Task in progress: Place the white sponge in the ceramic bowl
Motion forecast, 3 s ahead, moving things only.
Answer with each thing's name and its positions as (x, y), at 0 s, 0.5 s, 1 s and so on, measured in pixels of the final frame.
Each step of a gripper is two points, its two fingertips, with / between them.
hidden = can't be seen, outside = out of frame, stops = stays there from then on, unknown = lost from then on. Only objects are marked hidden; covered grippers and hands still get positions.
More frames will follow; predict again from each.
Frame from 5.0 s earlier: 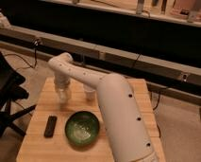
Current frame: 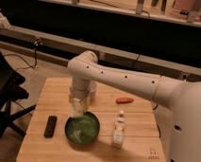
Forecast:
white sponge: (79, 108) (79, 109) (79, 110) (79, 111) (79, 111) (80, 112) (80, 114)
robot's right gripper: (80, 109)/(77, 107) (80, 108)/(77, 106) (78, 109)/(75, 107) (79, 110)/(76, 108) (81, 110)/(78, 108) (87, 115)/(75, 107) (91, 117)/(72, 106)

